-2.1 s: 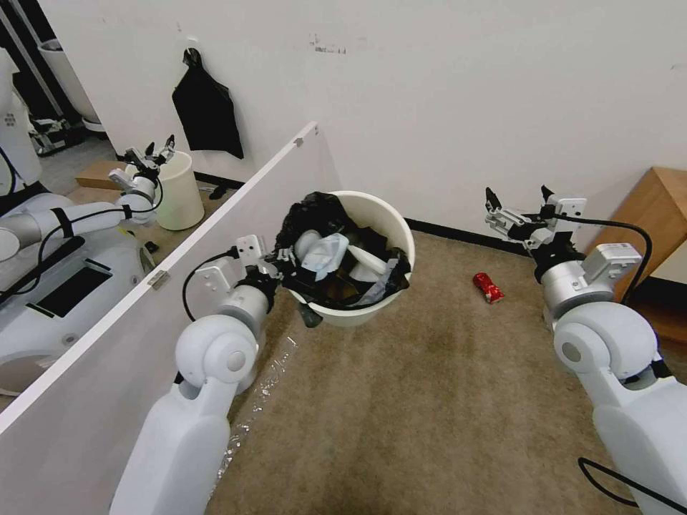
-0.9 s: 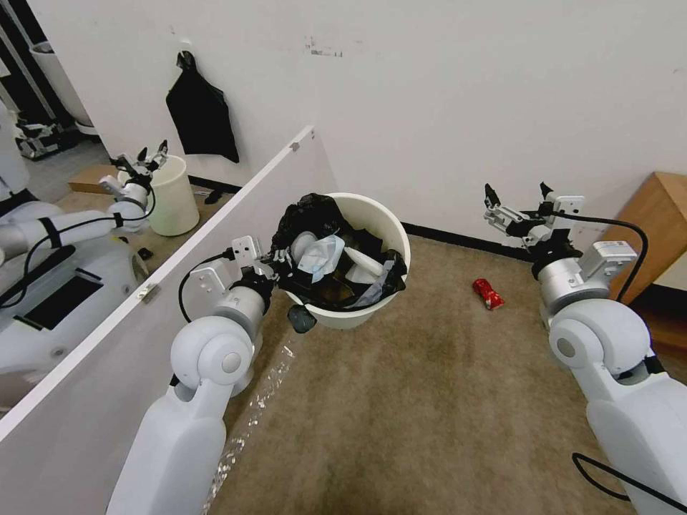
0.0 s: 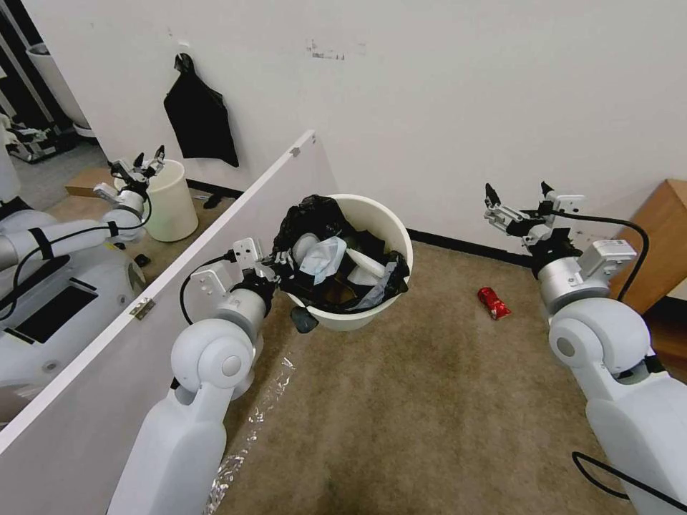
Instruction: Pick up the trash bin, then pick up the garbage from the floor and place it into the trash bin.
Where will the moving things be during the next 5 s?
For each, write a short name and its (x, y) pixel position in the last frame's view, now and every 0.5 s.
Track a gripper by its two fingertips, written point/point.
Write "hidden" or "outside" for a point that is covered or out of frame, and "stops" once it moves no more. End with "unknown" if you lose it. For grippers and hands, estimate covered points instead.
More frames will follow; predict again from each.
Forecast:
plastic bottle with green label: hidden hidden hidden hidden (548, 328) (545, 327) (539, 324) (532, 321) (525, 318) (515, 313) (506, 309)
crushed red soda can: (494, 304) (497, 311) (499, 315) (489, 312) (476, 307) (473, 306) (466, 304) (459, 302) (453, 300) (445, 297) (436, 295)

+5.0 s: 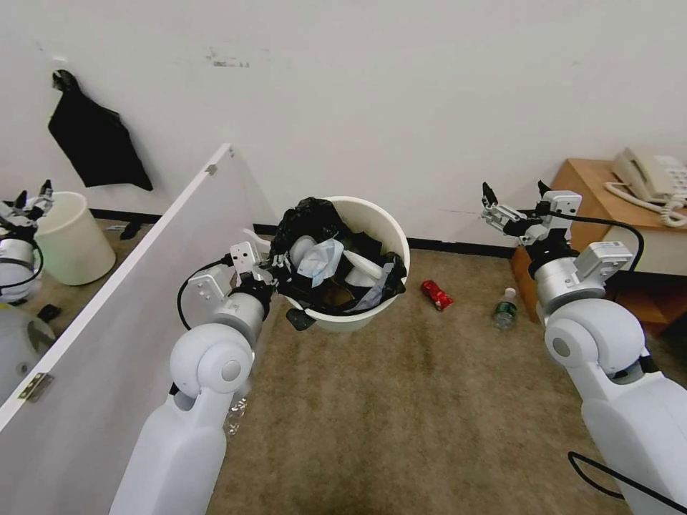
plastic bottle with green label: (506, 309) (501, 308) (501, 309) (504, 314) (507, 320) (515, 335) (527, 359) (530, 365) (533, 371) stops
crushed red soda can: (436, 295) (433, 294) (433, 295) (434, 300) (436, 306) (441, 320) (449, 342) (451, 348) (452, 353) stops

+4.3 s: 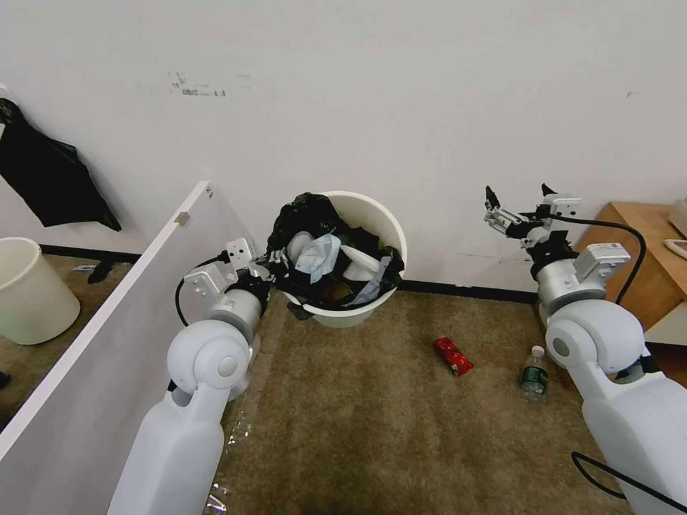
white trash bin with black liner: (338, 260) (333, 259) (327, 258) (322, 258) (317, 260) (311, 261) (309, 264) (306, 264) (303, 267) stops
robot's left gripper: (282, 244)/(284, 244) (281, 246)/(283, 245) (277, 246)/(279, 245) (264, 244)/(266, 243) (261, 247)/(263, 246) (255, 249)/(257, 248) (253, 252)/(255, 251) (248, 252)/(250, 251) (246, 254)/(248, 253) (242, 258)/(245, 257) (241, 260)/(243, 260)
robot's right gripper: (545, 187)/(490, 188) (547, 187)/(491, 188) (553, 235)/(502, 227) (569, 288)/(522, 273) (579, 308)/(533, 291) (571, 330)/(529, 313) (572, 346)/(533, 326) (577, 363)/(539, 342) (573, 375)/(536, 355) (556, 387)/(519, 369) (552, 387)/(516, 369)

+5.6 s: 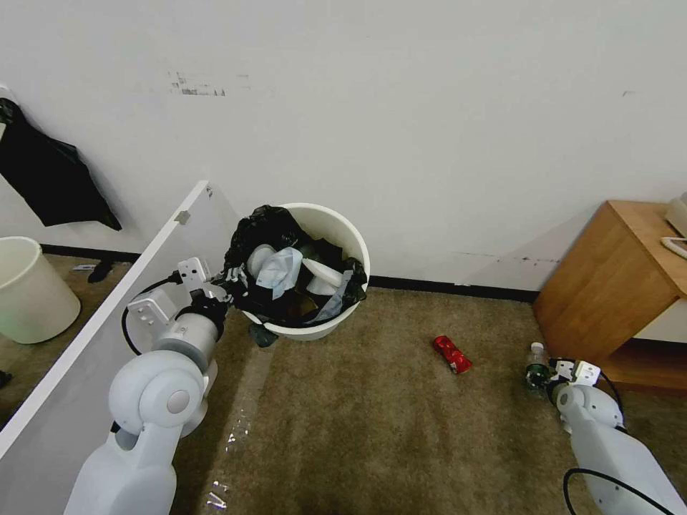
white trash bin with black liner: (299, 271) (301, 273) (302, 274) (311, 288) (320, 301) (330, 315) (350, 316) (369, 311) (387, 306) (398, 309) (403, 309)
plastic bottle with green label: (538, 371) (545, 358) (553, 344) (522, 298) (491, 252) (460, 206) (414, 229) (402, 248) (399, 263) (400, 267) (405, 265)
robot's left gripper: (241, 260)/(243, 259) (241, 260)/(244, 260) (244, 262)/(246, 262) (256, 267)/(258, 267) (250, 280)/(252, 279) (271, 298)/(273, 297) (294, 296)/(296, 296) (316, 284)/(318, 283) (334, 279)/(336, 278) (345, 283)/(347, 282) (348, 283)/(350, 282)
robot's right gripper: (548, 381)/(530, 373) (543, 379)/(536, 376) (557, 354)/(549, 351) (559, 293)/(550, 293) (517, 244)/(508, 245) (469, 220)/(461, 224) (425, 243)/(419, 250) (420, 266)/(415, 273) (420, 277)/(414, 284) (420, 279)/(415, 286) (423, 273)/(418, 280)

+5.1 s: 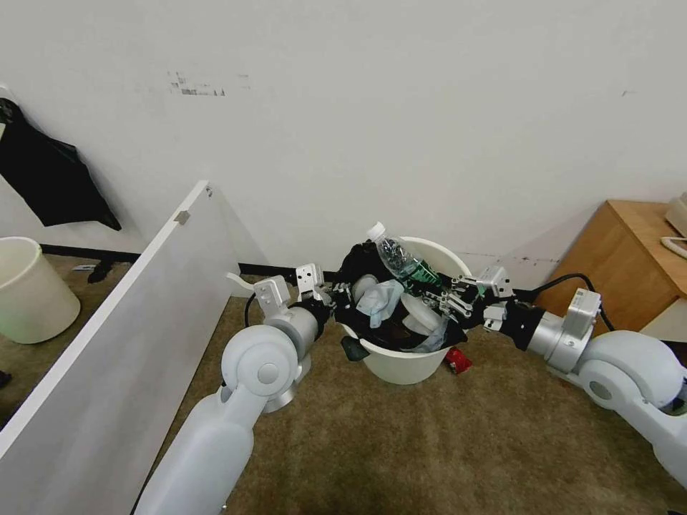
white trash bin with black liner: (404, 309) (405, 307) (404, 305) (395, 299) (380, 294) (360, 290) (350, 287) (348, 287) stops
plastic bottle with green label: (406, 265) (409, 266) (414, 277) (404, 269) (388, 263) (365, 259) (356, 256) (353, 256) stops
robot's left gripper: (348, 283)/(350, 282) (349, 280)/(351, 279) (348, 278)/(350, 278) (340, 274)/(342, 273) (325, 272)/(327, 271) (299, 268)/(301, 268) (293, 268)/(295, 267) (293, 266)/(295, 265) (292, 270)/(294, 269) stops
robot's right gripper: (423, 275)/(418, 281) (427, 274)/(416, 285) (439, 262)/(411, 291) (454, 230)/(418, 267) (474, 190)/(432, 227) (507, 190)/(461, 208) (524, 258)/(479, 263) (532, 300)/(488, 303) (513, 326)/(475, 330) (489, 330)/(456, 333) (488, 333)/(456, 336)

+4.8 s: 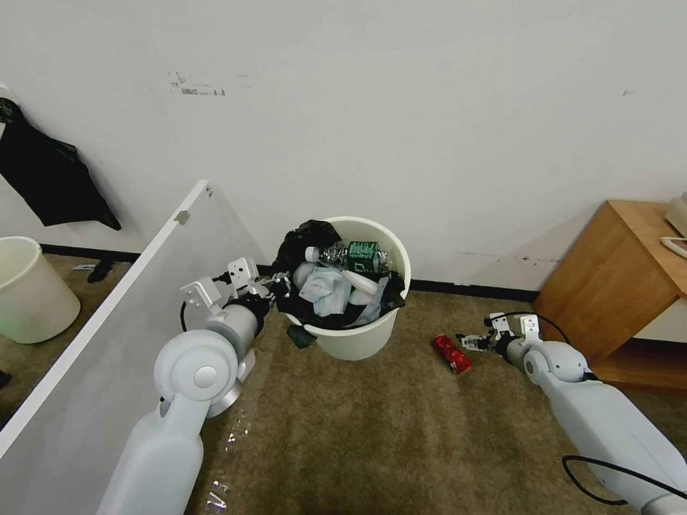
white trash bin with black liner: (343, 288) (342, 289) (341, 290) (342, 292) (342, 294) (343, 294) (346, 295) (349, 299) (353, 305) (365, 312) (389, 321)
plastic bottle with green label: (349, 256) (348, 257) (348, 257) (348, 261) (348, 263) (347, 262) (345, 264) (345, 268) (347, 273) (359, 280) (383, 288)
crushed red soda can: (452, 355) (452, 355) (452, 355) (452, 355) (451, 355) (450, 353) (466, 339) (480, 309) (476, 255) (449, 220) (421, 222)
robot's left gripper: (287, 271)/(289, 270) (287, 272)/(289, 271) (287, 272)/(289, 271) (288, 275)/(290, 274) (288, 277)/(290, 276) (288, 277)/(290, 276) (289, 278)/(291, 277) (294, 279)/(296, 278) (297, 285)/(298, 284) (306, 292)/(308, 291) (338, 297)/(340, 296)
robot's right gripper: (490, 331)/(458, 334) (476, 333)/(445, 337) (466, 338)/(435, 341) (460, 344)/(430, 348) (462, 347)/(436, 350) (453, 346)/(443, 348) (455, 340)/(445, 341) (487, 303)/(475, 305) (482, 244)/(468, 247) (442, 197)/(427, 207) (420, 207)/(408, 220)

